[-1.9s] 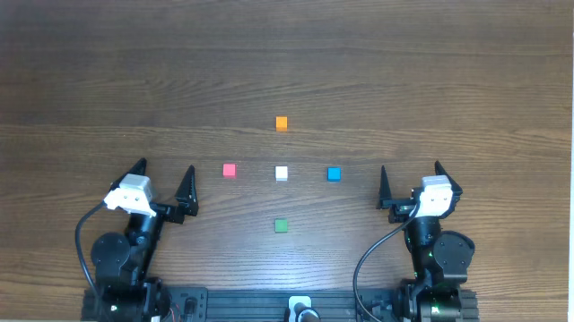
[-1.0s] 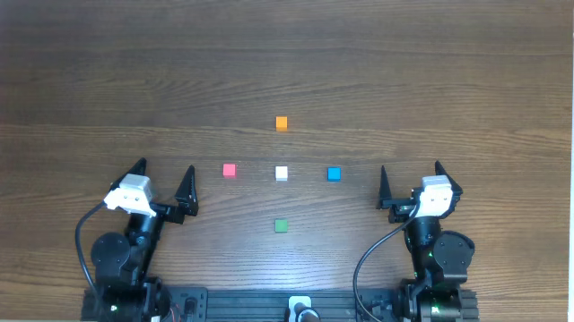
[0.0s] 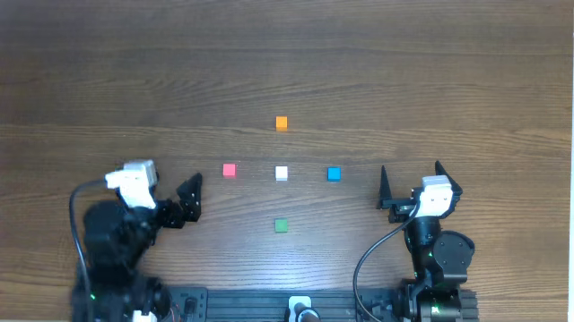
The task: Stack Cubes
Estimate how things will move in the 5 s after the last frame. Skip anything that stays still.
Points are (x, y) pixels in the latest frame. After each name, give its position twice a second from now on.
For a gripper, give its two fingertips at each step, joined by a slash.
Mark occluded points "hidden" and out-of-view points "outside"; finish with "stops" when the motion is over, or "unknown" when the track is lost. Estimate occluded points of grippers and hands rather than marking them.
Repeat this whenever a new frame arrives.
robot's left gripper: (160, 174)/(199, 175) (194, 164)/(233, 163) (204, 171)/(243, 166) (212, 171)/(249, 170) (213, 170)/(244, 171) (221, 169)/(238, 169) (223, 169)/(236, 169) (227, 170)/(236, 170) (237, 169)/(246, 169) (276, 158)/(285, 157) (277, 165)/(286, 165)

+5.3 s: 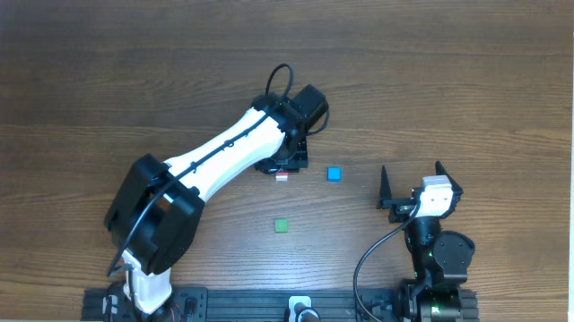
robot's left gripper: (279, 168)/(288, 167) (279, 170)/(288, 170) (278, 169)/(286, 169) (278, 169)/(286, 169) (278, 169)/(287, 169) (275, 170)/(290, 169) (271, 168)/(296, 166) (265, 121)/(291, 117) (269, 122)/(292, 120) (272, 125)/(292, 124) (276, 125)/(288, 124)

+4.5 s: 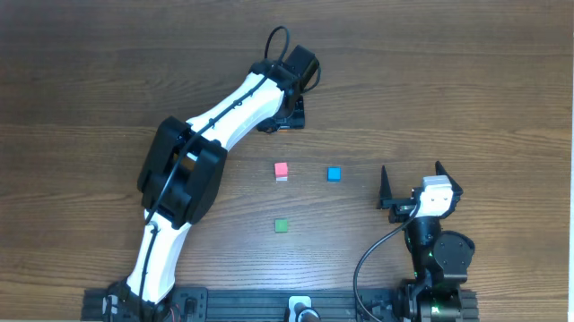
robot's left gripper: (272, 125)/(292, 124) (276, 125)/(288, 124) (277, 128)/(285, 128) (288, 129)/(297, 129) (276, 167)/(285, 167) stops

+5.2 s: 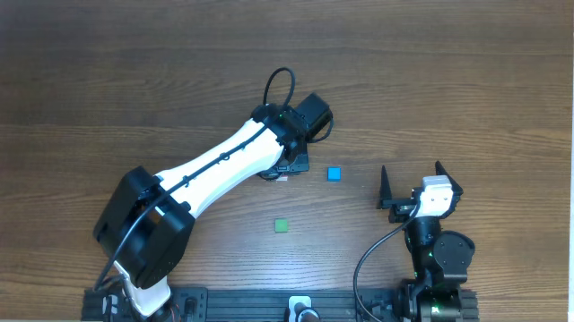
robot's left gripper: (277, 167)/(286, 166) (277, 167)/(286, 166) (276, 167)/(287, 166) (274, 167)/(291, 165) (261, 141)/(301, 133) (163, 76)/(200, 53) (102, 81)/(147, 63) (114, 158)/(156, 151) (140, 157)/(184, 162) (142, 160)/(189, 167) (142, 160)/(189, 167)

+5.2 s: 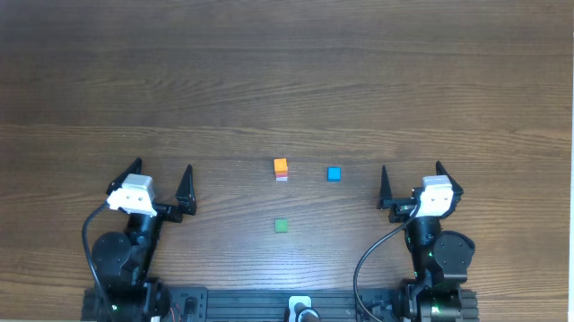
robot's right gripper: (389, 166)/(438, 162) (389, 166)/(438, 162) (381, 169)/(424, 169) (353, 156)/(398, 157) (286, 187)/(330, 185) (259, 221)/(303, 219) (262, 223)/(304, 224) (263, 224)/(304, 225) (268, 226)/(305, 227) (272, 225)/(298, 225) (275, 225)/(294, 226)

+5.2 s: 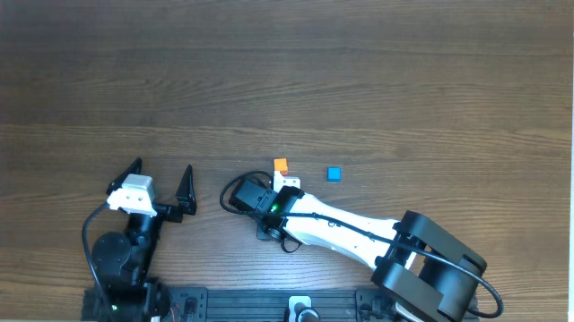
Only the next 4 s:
robot's right gripper: (275, 225)/(294, 226) (278, 225)/(290, 225) (280, 225)/(287, 225) (291, 226)/(296, 226) (281, 189)/(286, 189) (282, 158)/(288, 158) stops

